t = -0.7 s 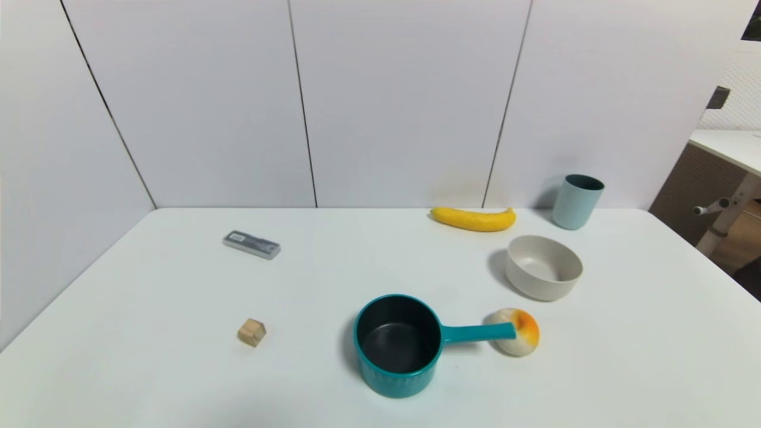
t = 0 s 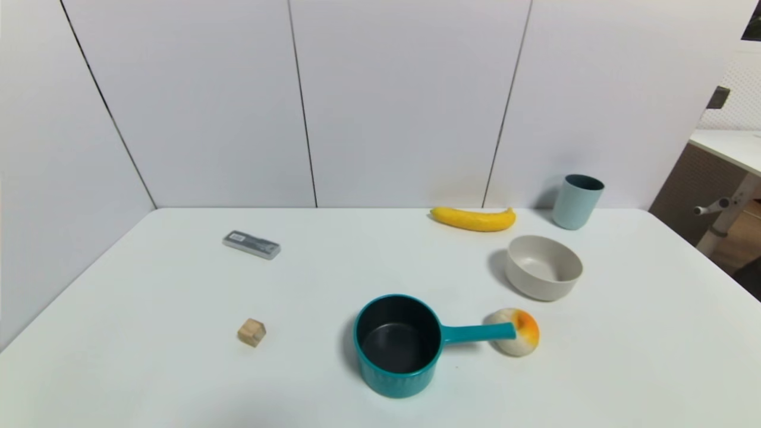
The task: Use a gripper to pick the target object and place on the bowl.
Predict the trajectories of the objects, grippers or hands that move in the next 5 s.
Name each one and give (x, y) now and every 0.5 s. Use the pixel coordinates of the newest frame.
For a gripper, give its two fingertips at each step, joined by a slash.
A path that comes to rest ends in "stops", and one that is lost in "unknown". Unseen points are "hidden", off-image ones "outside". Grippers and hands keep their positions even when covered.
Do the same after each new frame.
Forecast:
teal saucepan: (408, 344) (408, 344) (408, 344) (408, 344) (408, 344) (408, 344) (408, 344) (408, 344) (406, 336) (452, 259) (508, 230)
robot's right gripper: outside outside outside (416, 95)/(462, 81) (369, 205)/(409, 168) (383, 292)/(418, 250) (383, 315)/(416, 273) (395, 318)/(412, 293) (402, 304)/(404, 300) (449, 229)/(452, 226) (542, 148)/(545, 146)

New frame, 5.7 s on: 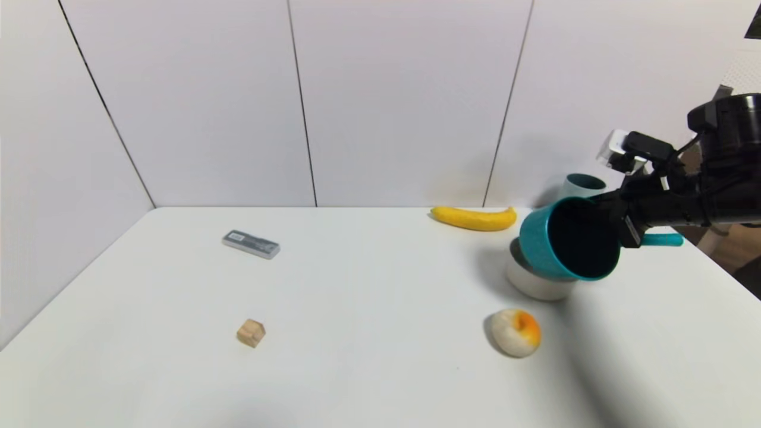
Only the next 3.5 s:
teal saucepan: (577, 239) (569, 239) (561, 245) stops
robot's right gripper: (572, 209)/(574, 206) (564, 210)/(566, 207) (562, 214)/(569, 202) (566, 175)/(587, 147) (633, 85)/(664, 73) (759, 259)/outside outside outside

